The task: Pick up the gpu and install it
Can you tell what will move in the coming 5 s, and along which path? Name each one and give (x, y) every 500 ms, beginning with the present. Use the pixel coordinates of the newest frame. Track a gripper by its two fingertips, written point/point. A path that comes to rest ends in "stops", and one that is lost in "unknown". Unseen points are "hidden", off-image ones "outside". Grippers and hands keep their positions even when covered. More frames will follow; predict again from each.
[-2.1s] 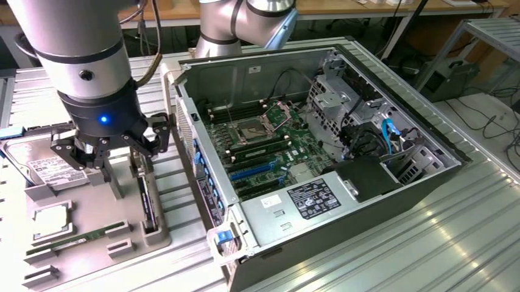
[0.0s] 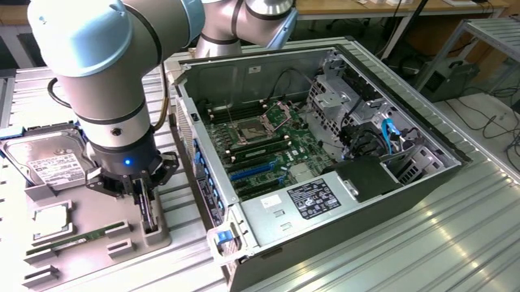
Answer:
graphics card with fan: (145, 200) (145, 199) (145, 199) (144, 198) (143, 195) (141, 191) (140, 187) (138, 182) (136, 179) (135, 176) (134, 172)
gripper: (150, 197)/(140, 200) (150, 197)/(140, 200) (150, 197)/(140, 199) (149, 194)/(139, 197) (149, 192)/(138, 194) (147, 188)/(136, 191) (146, 184)/(135, 186) (145, 180)/(133, 183) (143, 175)/(131, 178) (143, 173)/(131, 176) (142, 170)/(129, 173)

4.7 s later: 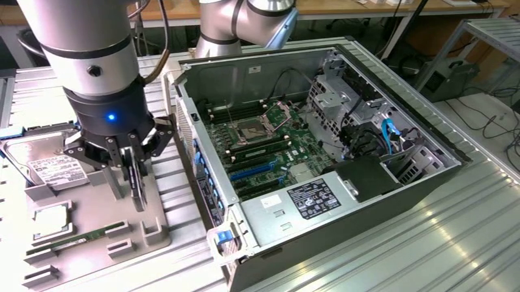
graphics card with fan: (135, 175) (133, 170) (131, 164) (129, 159) (127, 152) (124, 145) (121, 137) (119, 130) (115, 121) (112, 112) (109, 102)
gripper: (142, 172)/(130, 175) (141, 168)/(129, 171) (139, 163)/(127, 166) (137, 156)/(124, 159) (135, 148)/(121, 151) (133, 142)/(118, 145) (130, 132)/(115, 135) (128, 126)/(112, 128) (125, 118)/(109, 120) (123, 110)/(106, 112) (120, 100)/(103, 103)

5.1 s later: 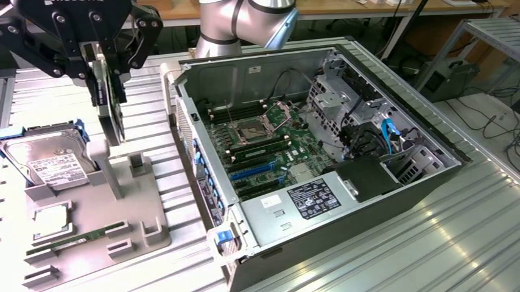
graphics card with fan: (108, 101) (108, 101) (111, 100) (115, 99) (121, 98) (129, 97) (138, 96) (145, 95) (153, 93) (160, 92) (168, 90)
gripper: (119, 99)/(102, 102) (119, 99)/(102, 101) (120, 98)/(103, 101) (126, 98)/(109, 100) (133, 97)/(116, 99) (139, 96)/(122, 98) (146, 94)/(129, 97) (153, 93)/(137, 96) (158, 92)/(143, 95) (165, 91)/(150, 94) (172, 90)/(156, 93)

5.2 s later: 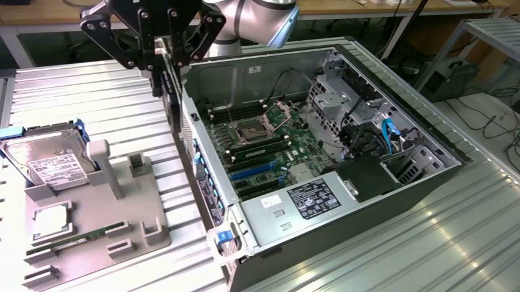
graphics card with fan: (171, 90) (180, 89) (187, 88) (195, 86) (204, 85) (211, 84) (214, 84) (214, 84) (215, 84) (217, 83) (220, 83)
gripper: (175, 90)/(160, 92) (183, 88)/(168, 91) (189, 87)/(175, 90) (196, 86)/(182, 88) (204, 85)/(191, 87) (212, 84)/(199, 86) (215, 84)/(201, 85) (215, 84)/(201, 85) (216, 83)/(203, 85) (218, 83)/(204, 85) (220, 83)/(207, 85)

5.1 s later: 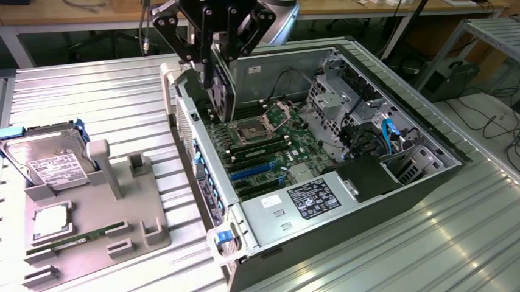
graphics card with fan: (220, 83) (224, 82) (228, 82) (232, 81) (237, 80) (241, 80) (246, 79) (252, 78) (257, 77) (261, 77) (265, 76)
gripper: (221, 83)/(207, 85) (224, 82)/(211, 84) (227, 82)/(214, 83) (231, 81)/(218, 83) (236, 80)/(223, 82) (240, 80)/(227, 81) (245, 79)/(233, 81) (250, 78)/(238, 80) (255, 77)/(243, 79) (259, 77)/(247, 78) (264, 76)/(252, 78)

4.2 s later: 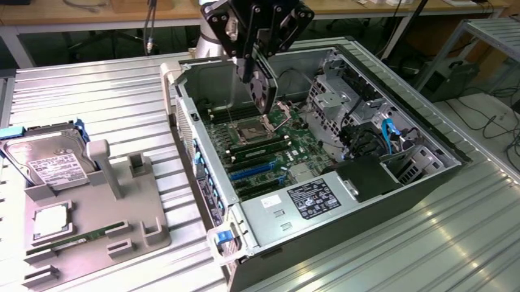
graphics card with fan: (258, 77) (262, 77) (267, 76) (271, 76) (278, 74) (291, 72) (302, 71) stops
gripper: (257, 77)/(245, 79) (261, 76)/(249, 78) (265, 76)/(254, 77) (270, 75)/(259, 77) (274, 74)/(263, 76) (288, 72)/(277, 74) (301, 70)/(291, 72) stops

